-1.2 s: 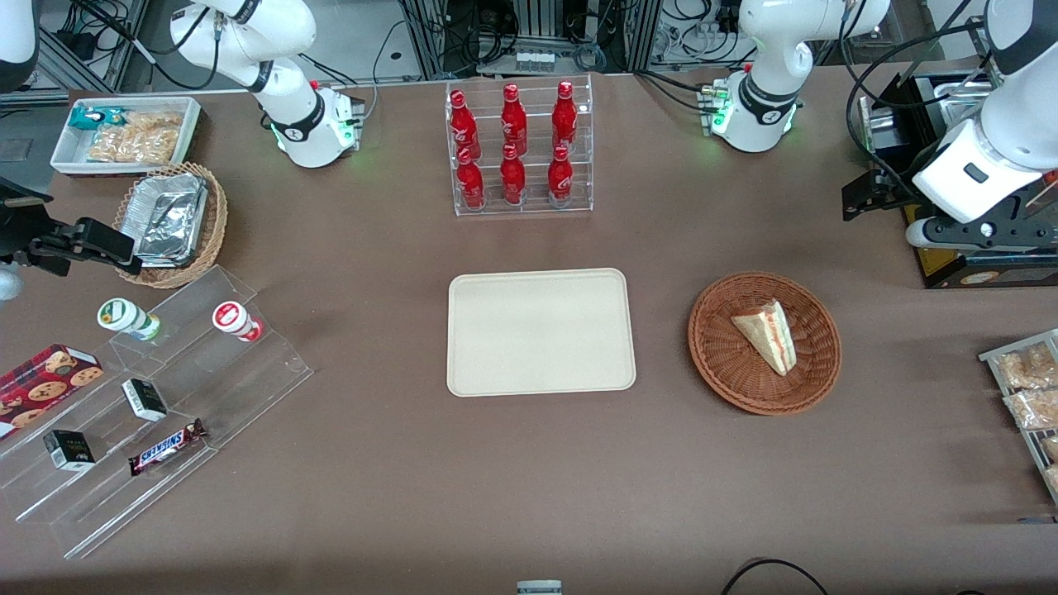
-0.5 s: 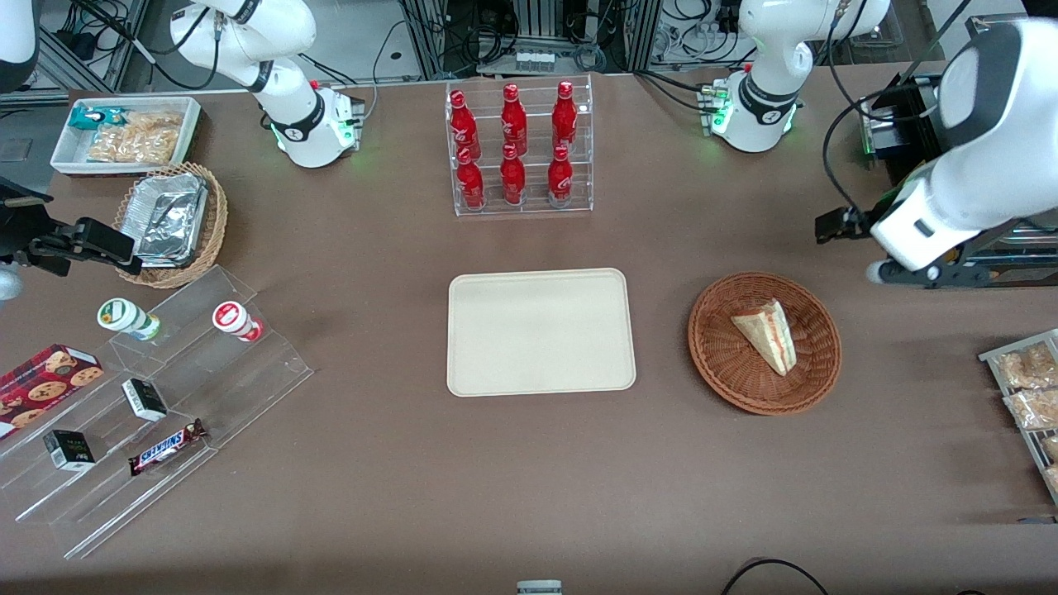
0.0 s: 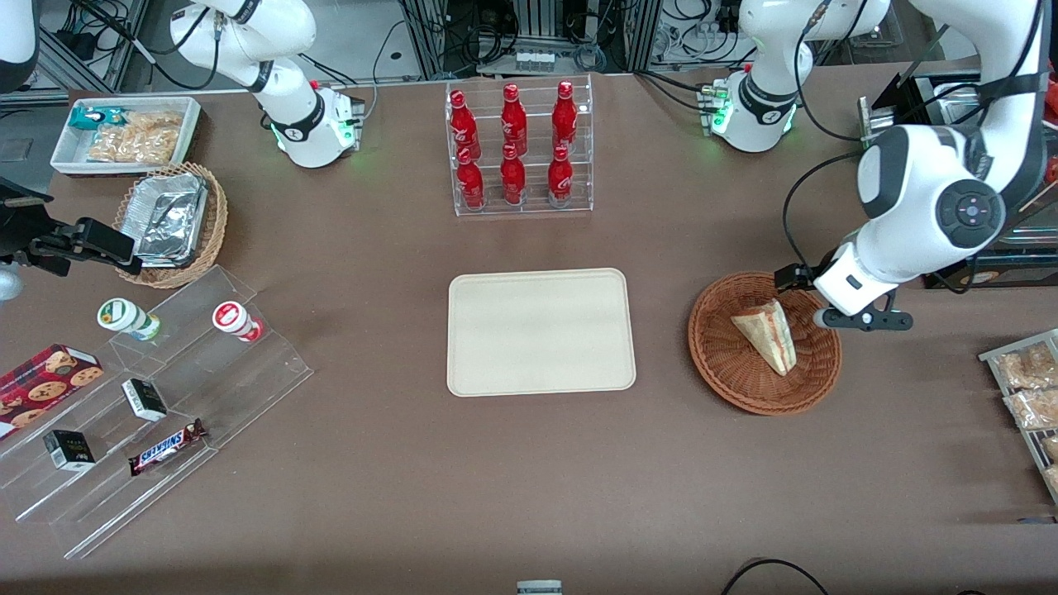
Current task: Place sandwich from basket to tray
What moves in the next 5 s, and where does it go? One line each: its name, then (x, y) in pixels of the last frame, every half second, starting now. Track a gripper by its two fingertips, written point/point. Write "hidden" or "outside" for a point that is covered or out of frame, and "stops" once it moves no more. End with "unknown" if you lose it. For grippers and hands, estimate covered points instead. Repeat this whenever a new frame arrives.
triangular sandwich: (767, 334) (767, 334) (767, 334) (767, 334) (767, 336) (704, 341) (627, 338) (555, 332) (543, 333) stops
gripper: (782, 289)/(833, 291) (767, 308)/(811, 296) (752, 330)/(785, 305) (753, 339)/(775, 315) (763, 329)/(770, 324) (713, 320)/(720, 318) (612, 321)/(619, 320) (552, 313)/(559, 312) (538, 320)/(545, 318) (523, 326)/(558, 319) (595, 344)/(642, 324)

